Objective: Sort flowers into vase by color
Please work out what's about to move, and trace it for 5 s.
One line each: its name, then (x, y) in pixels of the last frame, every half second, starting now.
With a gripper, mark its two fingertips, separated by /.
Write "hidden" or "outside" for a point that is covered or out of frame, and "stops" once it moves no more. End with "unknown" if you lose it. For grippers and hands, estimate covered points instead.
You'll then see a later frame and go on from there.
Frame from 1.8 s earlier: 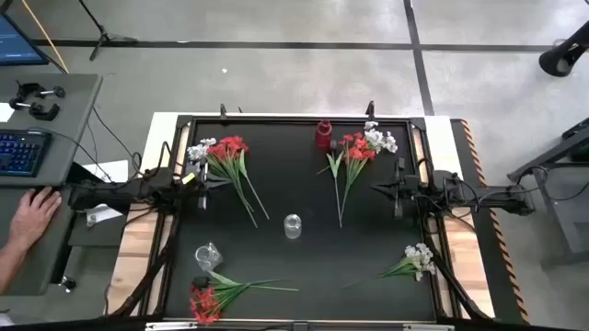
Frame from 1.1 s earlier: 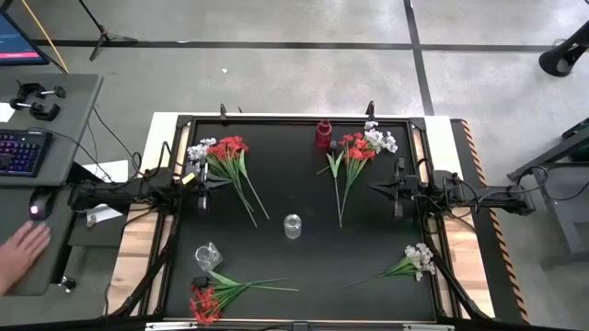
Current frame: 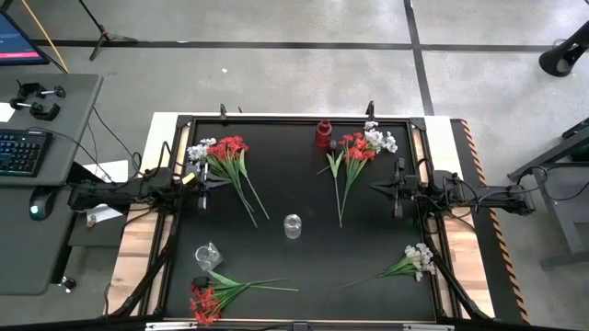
right gripper: (370, 185)/(370, 188) (369, 185)/(369, 188) (373, 180)/(373, 183) (380, 174)/(380, 177) (375, 193)/(376, 196) (360, 250)/(362, 252) (351, 274)/(352, 277) (348, 274)/(349, 276) (344, 276)/(345, 278) (338, 275)/(339, 278) (337, 271)/(338, 273)

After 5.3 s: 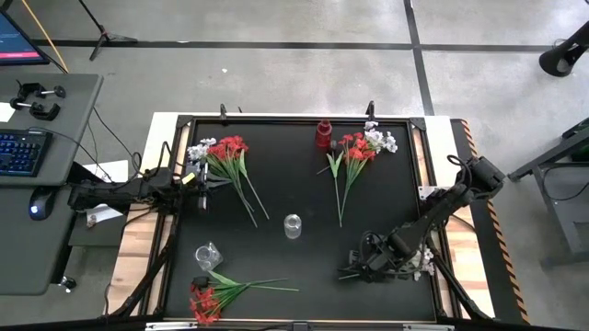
right gripper: (337, 268)/(338, 270) (335, 265)/(336, 267) (333, 261)/(333, 263) (329, 255)/(329, 257) (334, 257)/(334, 259) (352, 268)/(353, 270) (346, 259)/(347, 261) (342, 254)/(343, 257) (338, 252)/(338, 254) (333, 249)/(333, 251) (334, 245)/(334, 248)

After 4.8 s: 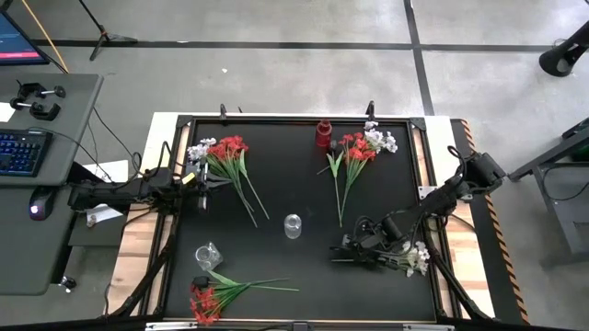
right gripper: (329, 246)/(329, 249) (341, 244)/(342, 247) (353, 241)/(354, 245) (363, 243)/(366, 250) (362, 258)/(371, 280) (357, 254)/(365, 277) (351, 250)/(360, 273) (350, 249)/(358, 271) (350, 250)/(357, 268) (352, 258)/(354, 262) (352, 258)/(354, 261)

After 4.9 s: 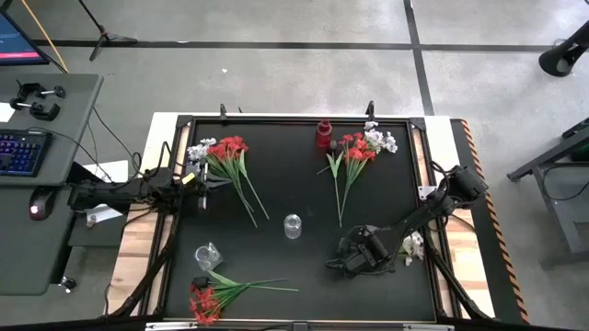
pale pink flower bunch: (393, 250) (390, 246) (387, 242) (358, 226) (331, 167) (285, 173) (319, 169) (300, 178) (301, 176) (299, 176) (295, 179)
right gripper: (352, 258)/(354, 261) (352, 258)/(354, 261) (352, 258)/(353, 261) (352, 255)/(355, 257) (335, 203)/(337, 206) (290, 202)/(290, 205) (302, 195)/(302, 198) (295, 201)/(295, 204) (295, 200)/(295, 203) (293, 201)/(293, 203) (290, 203)/(290, 206)

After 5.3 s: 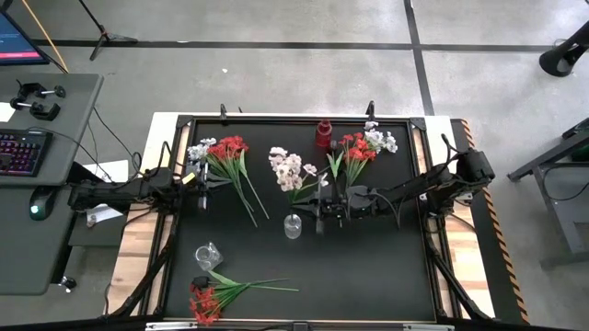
pale pink flower bunch: (294, 181) (288, 175) (289, 172) stops
white flower bunch: (369, 156) (369, 156) (369, 156) (369, 156) (369, 156) (369, 156) (369, 156) (369, 156) (360, 161) (338, 171) (318, 200)
red flower bunch: (354, 164) (354, 164) (354, 164) (354, 164) (354, 164) (354, 164) (354, 164) (354, 164) (351, 164) (343, 166) (346, 179)
black rose: (335, 172) (335, 172) (335, 172) (335, 172) (335, 172) (335, 172) (335, 172) (335, 172) (338, 175) (344, 182) (379, 189)
right gripper: (290, 203)/(290, 207) (299, 197)/(298, 214) (322, 191)/(322, 209) (351, 169)/(352, 188) (328, 155)/(327, 174) (328, 156)/(322, 172) (333, 160)/(325, 174) (335, 164)/(328, 174) (336, 168)/(331, 173) (337, 171)/(334, 174) (377, 174)/(375, 177)

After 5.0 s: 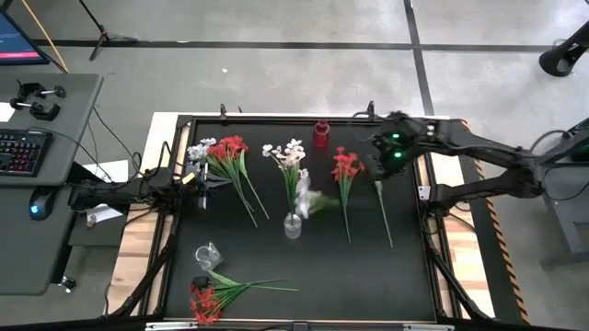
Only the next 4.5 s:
pale pink flower bunch: (289, 169) (289, 169) (289, 169) (289, 169) (289, 169) (289, 170) (287, 172) (283, 204) stops
white flower bunch: (318, 200) (322, 212) stops
right gripper: (377, 174)/(375, 177) (387, 173)/(382, 182) (352, 200)/(357, 220) (323, 205)/(328, 225) (327, 168)/(325, 188) (309, 156)/(303, 174) (306, 160)/(298, 177) (299, 178)/(294, 194) (351, 168)/(346, 185) (341, 206)/(346, 225)

